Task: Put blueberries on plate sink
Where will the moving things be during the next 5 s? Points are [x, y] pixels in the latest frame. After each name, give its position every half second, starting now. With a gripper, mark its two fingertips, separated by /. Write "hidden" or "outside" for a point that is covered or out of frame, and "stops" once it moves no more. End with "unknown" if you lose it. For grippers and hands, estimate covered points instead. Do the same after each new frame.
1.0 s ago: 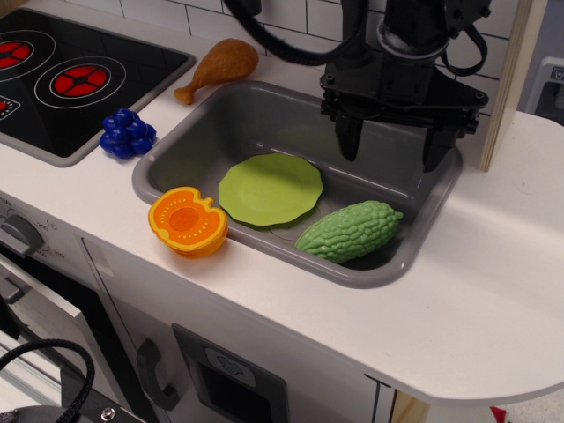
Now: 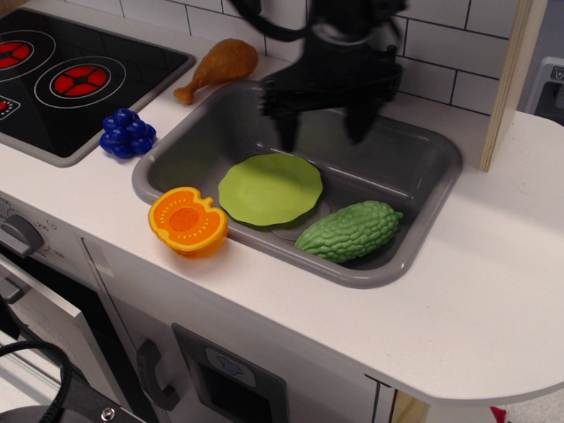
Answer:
blue toy blueberry cluster: [128, 134] [128, 134] [128, 134] [127, 134] [124, 135] [121, 136] [125, 139] [167, 110] [251, 108] [276, 150] [278, 165]
black robot gripper: [288, 150]/[356, 143] [205, 118]/[277, 109] [119, 93]/[192, 84] [59, 83]/[129, 72] [72, 113]/[141, 104] [85, 143]/[152, 137] [92, 155]/[157, 147] [135, 129]/[201, 116] [220, 128]/[282, 108] [247, 165]/[304, 149] [247, 175]/[303, 160]

